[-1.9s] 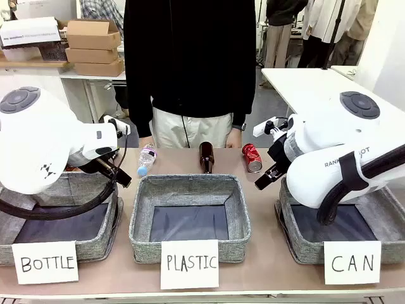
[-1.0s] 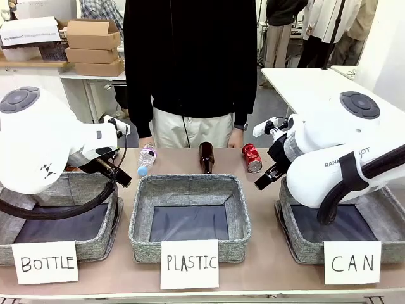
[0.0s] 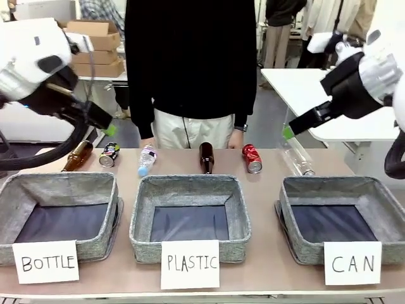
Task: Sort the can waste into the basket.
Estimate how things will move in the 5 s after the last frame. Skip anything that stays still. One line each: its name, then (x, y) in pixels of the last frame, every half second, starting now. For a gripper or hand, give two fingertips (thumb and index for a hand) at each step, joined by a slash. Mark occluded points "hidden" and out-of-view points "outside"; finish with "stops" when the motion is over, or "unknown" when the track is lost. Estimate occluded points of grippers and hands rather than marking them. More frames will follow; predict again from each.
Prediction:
dark brown glass bottle: (206, 157) (206, 157) (206, 157) (206, 157) (200, 124) (187, 52) (191, 23) (191, 23) (174, 42) (112, 138) (64, 217)
hand on the left: (155, 153)/(149, 160) (155, 153)/(149, 160) (155, 153)/(149, 160) (153, 153)/(147, 160) (153, 153)/(146, 160) (153, 153)/(147, 160) (157, 150)/(151, 157) (172, 118)/(169, 126) (171, 44)/(177, 54) (117, 137)/(106, 142) (77, 215)/(49, 215)
hand on the right: (230, 148)/(234, 155) (230, 148)/(234, 155) (215, 134)/(216, 146) (203, 149)/(212, 157) (193, 125)/(203, 127) (187, 50)/(188, 50) (198, 6)/(189, 27) (198, 6)/(189, 27) (197, 19)/(192, 38) (216, 90)/(216, 100) (229, 146)/(233, 149)
robot's left gripper: (110, 131)/(80, 123) (95, 118)/(76, 129) (45, 97)/(49, 131) (44, 95)/(47, 130) (43, 96)/(45, 130) (80, 102)/(63, 121) (83, 98)/(67, 117) outside outside outside outside
robot's right gripper: (314, 123)/(287, 132) (306, 130)/(290, 117) (330, 123)/(340, 87) stops

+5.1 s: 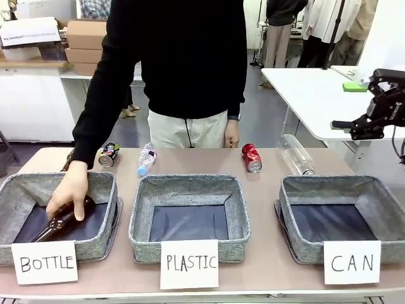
dark brown glass bottle: (66, 220) (73, 221) stops
black and green Pepsi can: (109, 155) (109, 155) (109, 155) (109, 155) (109, 155) (109, 155) (111, 155) (112, 155) (113, 155) (112, 152) (102, 134)
large clear plastic bottle: (297, 156) (297, 156) (297, 156) (297, 156) (297, 156) (293, 152) (275, 128) (257, 105) (226, 68) (191, 65) (182, 202)
hand on the left: (80, 219)/(49, 218) (140, 133)/(133, 140) (148, 152)/(142, 159) (145, 153)/(140, 160) (149, 152)/(143, 159) (158, 151)/(153, 159) (159, 151)/(153, 159) (160, 151)/(154, 159) (159, 151)/(153, 159) (157, 151)/(151, 159) (152, 150)/(146, 157)
hand on the right: (227, 146)/(231, 149) (223, 147)/(228, 153) (216, 146)/(221, 152) (216, 146)/(220, 151) (219, 146)/(223, 152) (224, 142)/(227, 148) (234, 117)/(230, 124) (244, 92)/(233, 100) (232, 57)/(213, 70) (206, 55)/(186, 73) (186, 182)/(188, 197)
robot's left gripper: outside outside (3, 69)/outside (112, 128)/(90, 134) (112, 126)/(91, 133) (120, 151)/(100, 151) (123, 151)/(103, 151) (125, 157)/(105, 155) (118, 158)/(114, 158) (122, 158)/(113, 157) (113, 142)/(113, 142)

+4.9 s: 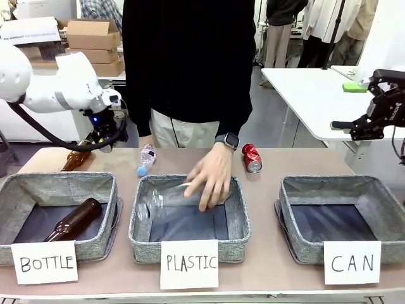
amber glass bottle: (77, 157) (77, 157) (77, 157) (77, 157) (77, 157) (77, 157) (77, 157) (77, 157) (88, 142) (175, 35) (174, 34)
black and green Pepsi can: (108, 140) (78, 112) (43, 132) (72, 140) (157, 146) (251, 155) (318, 162) (343, 164) (333, 171) (333, 188) (345, 211)
large clear plastic bottle: (180, 198) (190, 218) stops
hand on the left: (153, 150)/(146, 158) (151, 149)/(144, 156) (151, 152)/(144, 159) (146, 152)/(140, 160) (144, 152)/(138, 159) (146, 152)/(140, 159) (130, 152)/(119, 157) (88, 154)/(62, 155) (101, 146)/(77, 144) (185, 46)/(170, 30) (185, 40)/(168, 26)
hand on the right: (186, 181)/(186, 195) (188, 184)/(198, 203) (211, 158)/(218, 167) (218, 147)/(222, 152) (215, 146)/(220, 151) (215, 145)/(219, 151) (218, 146)/(222, 151) (227, 147)/(231, 153) stops
robot's left gripper: (115, 148)/(115, 148) (94, 122)/(94, 122) (45, 155)/(45, 155) (62, 160)/(62, 160) (216, 136)/(216, 136) (319, 161)/(319, 161) (326, 177)/(326, 177) (360, 178)/(360, 178) (352, 194)/(347, 169) (354, 196)/(349, 173) (353, 196)/(347, 170)
robot's right gripper: (332, 125)/(343, 89) (332, 124)/(343, 88) (332, 124)/(343, 88) (345, 122)/(355, 86) outside outside outside stops

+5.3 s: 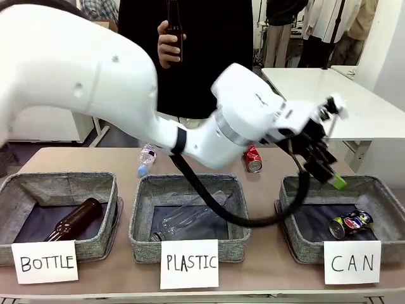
amber glass bottle: (174, 34) (174, 36) (173, 35) (165, 35) (88, 130) (45, 206) (49, 220) stops
hand on the left: (185, 37)/(168, 23) (185, 39)/(168, 25) (184, 37)/(166, 23) (177, 42)/(158, 30) (97, 131)/(72, 131) (47, 188)/(19, 197) (103, 134)/(92, 143) (140, 130)/(134, 136) (146, 151)/(141, 158) (144, 152)/(138, 159) (152, 136)/(148, 141)
robot's left gripper: (342, 185)/(335, 162) (213, 117)/(203, 117) (82, 110)/(82, 127) (26, 100)/(38, 124) (39, 104)/(48, 127) stops
robot's right gripper: outside outside (373, 146)/(380, 111) (340, 132)/(343, 93) (347, 133)/(350, 94) (347, 136)/(346, 99) (312, 141)/(285, 137) (314, 144)/(286, 143) (281, 135)/(256, 136) (259, 150)/(236, 152) (266, 162)/(243, 163)

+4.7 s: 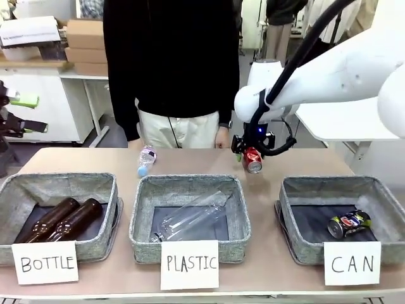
red soda can: (252, 158) (252, 158) (254, 158) (255, 158) (271, 162) (311, 171) (342, 181) (335, 196) (328, 211) (323, 224) (323, 224)
small water bottle with blue cap: (147, 160) (147, 160) (168, 116) (177, 53) (174, 47) (166, 142) (159, 219) stops
hand on the left: (143, 152)/(137, 159) (158, 125)/(154, 129) (172, 100)/(165, 99) (183, 48)/(169, 43) (184, 43)/(165, 40) (177, 132)/(156, 139) (170, 200)/(148, 215) (161, 184)/(145, 196) (152, 167)/(142, 176) (147, 154)/(141, 161) (153, 153)/(147, 160)
hand on the right: (216, 146)/(221, 151) (222, 147)/(227, 152) (223, 147)/(228, 152) (224, 147)/(228, 152) (225, 147)/(229, 152) (226, 147)/(231, 151) (227, 148)/(232, 150) (224, 147)/(228, 151) (220, 147)/(224, 151) stops
robot's right gripper: (262, 157)/(239, 159) (265, 164)/(243, 166) (258, 167)/(249, 167) (255, 169)/(254, 169) (260, 166)/(248, 167) (314, 154)/(300, 154) (362, 199)/(350, 201) (360, 198)/(340, 200) (360, 192)/(335, 193) (328, 165)/(307, 156) (296, 113)/(297, 87)

